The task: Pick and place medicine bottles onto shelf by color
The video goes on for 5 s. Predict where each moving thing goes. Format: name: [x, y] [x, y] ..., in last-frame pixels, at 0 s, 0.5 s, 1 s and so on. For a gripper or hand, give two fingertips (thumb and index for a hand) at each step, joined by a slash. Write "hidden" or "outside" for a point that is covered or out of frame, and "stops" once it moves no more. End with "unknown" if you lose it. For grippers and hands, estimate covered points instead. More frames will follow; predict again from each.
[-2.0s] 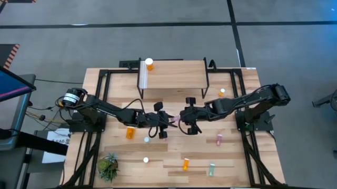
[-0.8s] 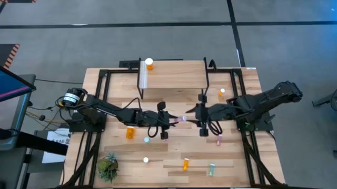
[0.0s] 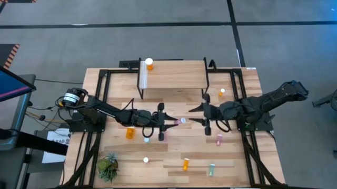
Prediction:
pink pill bottle: [180, 121] [180, 121] [180, 121] [180, 121] [180, 121] [180, 121] [179, 120] [179, 113] [175, 88] [167, 72] [161, 65]
robot's left gripper: [178, 121]/[178, 124] [178, 121]/[178, 124] [178, 121]/[178, 124] [178, 120]/[179, 124] [178, 120]/[178, 124] [178, 120]/[178, 124] [177, 119]/[178, 123] [169, 111]/[170, 119] [149, 104]/[153, 111] [146, 106]/[149, 113] [139, 107]/[140, 115]
robot's right gripper: [189, 120]/[189, 112] [184, 125]/[184, 115] [183, 125]/[184, 114] [183, 125]/[183, 114] [183, 125]/[183, 115] [183, 122]/[183, 117] [183, 122]/[183, 117] [182, 115]/[182, 109] [178, 89]/[179, 84] [168, 73]/[169, 68] [162, 67]/[164, 62]

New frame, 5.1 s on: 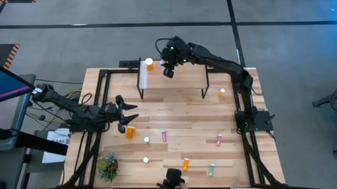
pink pill bottle: [161, 64] [163, 64] [164, 64] [163, 64] [162, 64] [164, 64] [165, 77] [165, 93] [165, 107] [168, 109] [170, 111]
operator's hand: [176, 187]/[181, 183] [177, 183]/[182, 179] [177, 182]/[183, 177] [176, 181]/[182, 177] [177, 180]/[183, 176] [179, 181]/[185, 176] outside outside outside outside outside
robot's left gripper: [138, 107]/[139, 114] [138, 106]/[139, 114] [138, 106]/[139, 114] [138, 107]/[139, 114] [138, 107]/[139, 115] [138, 107]/[139, 114] [140, 100]/[143, 107] [149, 97]/[152, 103] [151, 103]/[154, 110] [151, 106]/[154, 112] [162, 109]/[165, 117]
robot's right gripper: [162, 66]/[164, 61] [165, 63]/[167, 59] [165, 65]/[167, 61] [163, 68]/[165, 64] [164, 66]/[165, 62] [167, 67]/[168, 62] [169, 74]/[170, 70] [168, 96]/[168, 92] [169, 109]/[168, 105] [173, 114]/[172, 109] [175, 114]/[174, 109]

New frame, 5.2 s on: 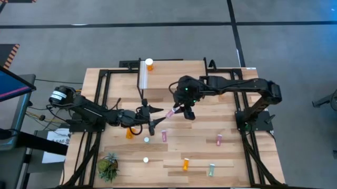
pink pill bottle: [171, 112] [170, 112] [169, 111] [169, 112] [169, 111] [169, 106] [170, 93] [172, 70] [169, 66] [167, 64] [167, 64]
robot's left gripper: [164, 110]/[166, 117] [164, 109]/[166, 116] [163, 106]/[166, 113] [159, 104]/[162, 111] [161, 107]/[164, 114] [163, 108]/[166, 115] [152, 103]/[155, 109] [151, 101]/[155, 107] [149, 97]/[152, 104] [145, 92]/[148, 99] [145, 92]/[148, 98]
robot's right gripper: [175, 114]/[173, 109] [173, 113]/[171, 108] [171, 112]/[169, 107] [172, 113]/[171, 108] [171, 112]/[170, 107] [170, 111]/[169, 106] [171, 93]/[172, 88] [172, 72]/[173, 67] [168, 68]/[170, 63] [168, 64]/[169, 59] [168, 66]/[168, 61]

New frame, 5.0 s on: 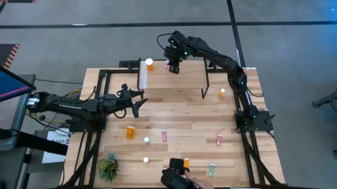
operator's hand: [182, 176]/[186, 171] [186, 179]/[190, 174] [190, 183]/[194, 178] [193, 186]/[198, 182] outside outside outside outside outside outside outside
robot's left gripper: [145, 92]/[148, 98] [145, 93]/[148, 99] [145, 93]/[148, 99] [146, 97]/[148, 103] [144, 105]/[147, 111] [138, 111]/[141, 116] [128, 131]/[132, 137] [127, 127]/[133, 133] [125, 129]/[132, 134] [125, 132]/[133, 137] [127, 133]/[135, 138]
robot's right gripper: [168, 66]/[168, 61] [167, 67]/[168, 62] [169, 68]/[171, 62] [177, 72]/[178, 67] [183, 85]/[184, 79] [189, 96]/[189, 89] [190, 107]/[189, 100] stops

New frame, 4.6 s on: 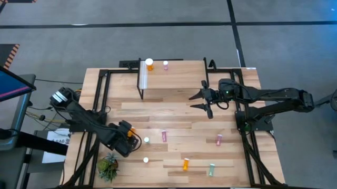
large orange pill bottle: [130, 132] [132, 133] [134, 129] [138, 121] [142, 111] [153, 110] [162, 111] [166, 109] [168, 108] stops
robot's left gripper: [125, 131]/[134, 137] [128, 133]/[136, 139] [129, 134]/[134, 137] [136, 121]/[140, 125] [140, 111]/[144, 116] [154, 113]/[157, 120] [162, 110]/[164, 118] [165, 109]/[167, 116] [166, 108]/[168, 115] [166, 109]/[168, 116] [164, 105]/[168, 114]
robot's right gripper: [190, 106]/[189, 99] [190, 108]/[189, 101] [190, 109]/[189, 102] [189, 109]/[188, 102] [178, 108]/[176, 101] [171, 110]/[168, 103] [174, 119]/[169, 108] [170, 115]/[166, 100] [168, 116]/[164, 103] [168, 115]/[165, 103] [167, 113]/[165, 105]

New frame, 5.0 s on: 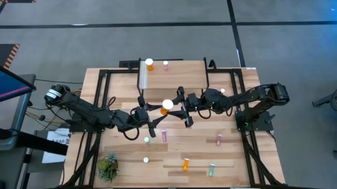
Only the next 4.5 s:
robot's left gripper: [164, 105]/[168, 114] [161, 104]/[164, 112] [153, 103]/[156, 111] [158, 100]/[161, 110] [164, 96]/[168, 109] [163, 93]/[166, 106] [164, 94]/[167, 107] stops
robot's right gripper: [167, 113]/[165, 105] [166, 112]/[165, 104] [165, 109]/[164, 101] stops

